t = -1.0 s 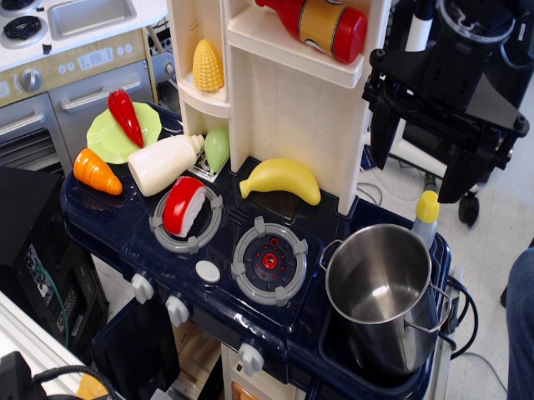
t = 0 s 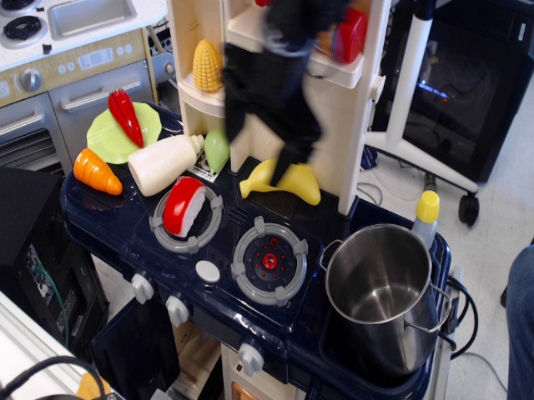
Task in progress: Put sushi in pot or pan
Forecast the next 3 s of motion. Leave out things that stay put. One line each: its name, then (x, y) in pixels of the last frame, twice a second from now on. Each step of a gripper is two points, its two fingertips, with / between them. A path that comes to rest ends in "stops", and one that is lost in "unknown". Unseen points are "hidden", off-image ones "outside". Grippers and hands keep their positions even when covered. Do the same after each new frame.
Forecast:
red and white sushi: (184, 207) (184, 207) (184, 207) (180, 206) (207, 203) (327, 211) (415, 234)
black robot gripper: (229, 141)/(275, 184) (180, 161)/(221, 196) (159, 178)/(194, 210) (163, 200)/(190, 224) (190, 200)/(221, 221) (303, 210)/(347, 227) (387, 241)/(439, 252)

